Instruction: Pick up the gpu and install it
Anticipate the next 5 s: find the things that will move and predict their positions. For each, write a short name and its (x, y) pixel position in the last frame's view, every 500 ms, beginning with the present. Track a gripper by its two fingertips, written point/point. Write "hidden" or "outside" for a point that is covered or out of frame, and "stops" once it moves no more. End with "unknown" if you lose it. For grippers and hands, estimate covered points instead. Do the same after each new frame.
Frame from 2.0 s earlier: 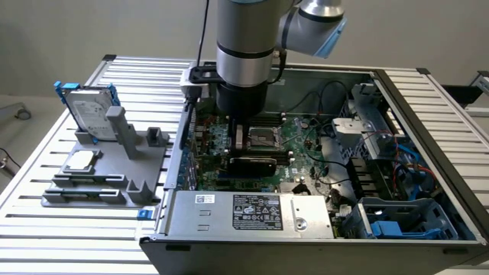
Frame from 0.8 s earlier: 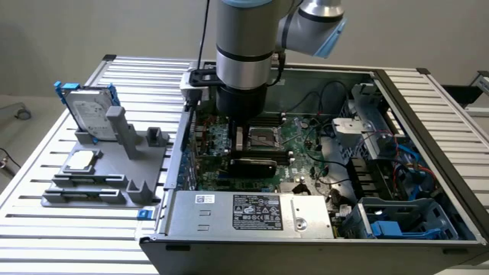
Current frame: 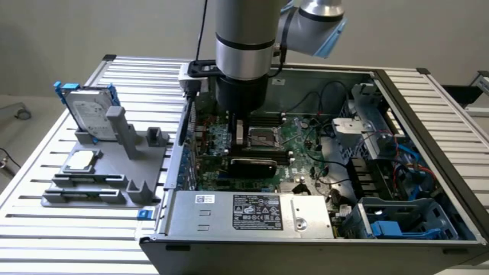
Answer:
gripper: (236, 150)/(236, 151) (234, 147)/(234, 147) (227, 147)/(227, 147) (218, 147)/(218, 147) (211, 148)/(211, 148) (206, 149)/(206, 149) (205, 148)/(205, 149) (204, 147)/(204, 148) stops

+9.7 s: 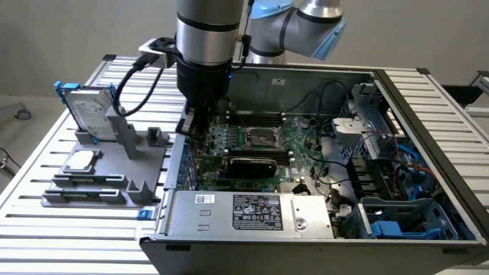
gripper: (198, 146)/(198, 146) (198, 145)/(198, 146) (198, 145)/(198, 146) (198, 146)/(198, 146) (198, 146)/(198, 146) (198, 147)/(198, 147) (199, 146)/(199, 146) (202, 143)/(202, 143) (208, 141)/(208, 141) (212, 141)/(212, 142) (214, 142)/(214, 142)

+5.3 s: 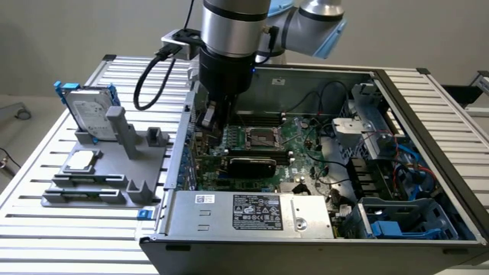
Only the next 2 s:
gripper: (215, 142)/(215, 142) (219, 142)/(218, 142) (223, 143)/(223, 143) stops

